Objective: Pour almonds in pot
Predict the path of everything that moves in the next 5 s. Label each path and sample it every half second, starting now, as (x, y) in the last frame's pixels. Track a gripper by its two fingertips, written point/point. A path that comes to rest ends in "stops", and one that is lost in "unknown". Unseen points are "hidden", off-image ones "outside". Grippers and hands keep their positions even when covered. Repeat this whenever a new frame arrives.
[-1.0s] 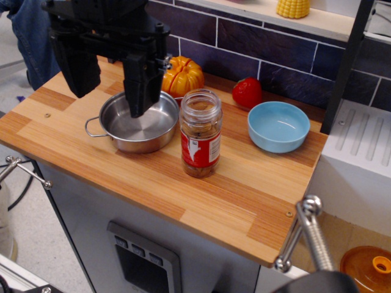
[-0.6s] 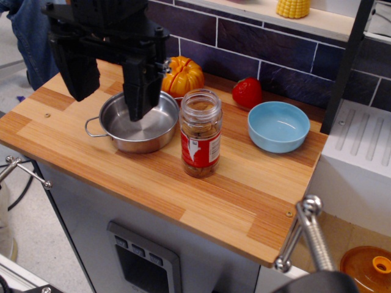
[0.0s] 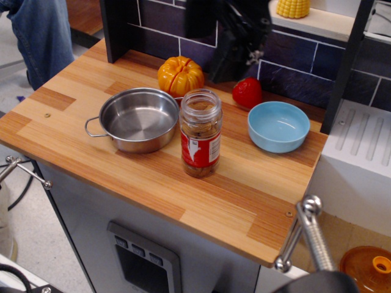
clear almond jar with red label: (200, 134) (200, 134) (200, 134) (200, 134) (200, 132) (191, 134) (182, 126) (179, 108) (168, 85) (184, 72) (185, 68)
black robot gripper: (195, 35)/(219, 79) (261, 94)/(246, 138) (273, 118)/(243, 151) (239, 115)/(214, 148) (215, 93)/(188, 129) (200, 103)/(171, 138) (192, 103)/(161, 135) (191, 96)/(160, 123) (182, 82)/(148, 101) (196, 67)/(157, 85) (200, 62)/(156, 79)

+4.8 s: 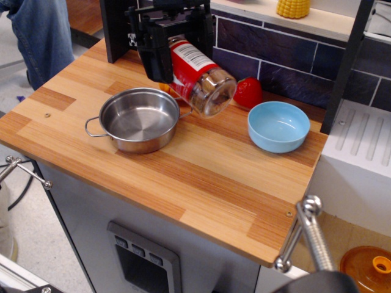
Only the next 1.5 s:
clear almond jar with red label: (188, 70) (180, 65) (174, 47) (165, 33)
brown almond: hidden hidden (126, 64) (127, 114)
black robot gripper: (204, 64)/(162, 81) (193, 60)/(147, 76) (187, 42)/(140, 59) (178, 30)/(131, 48)

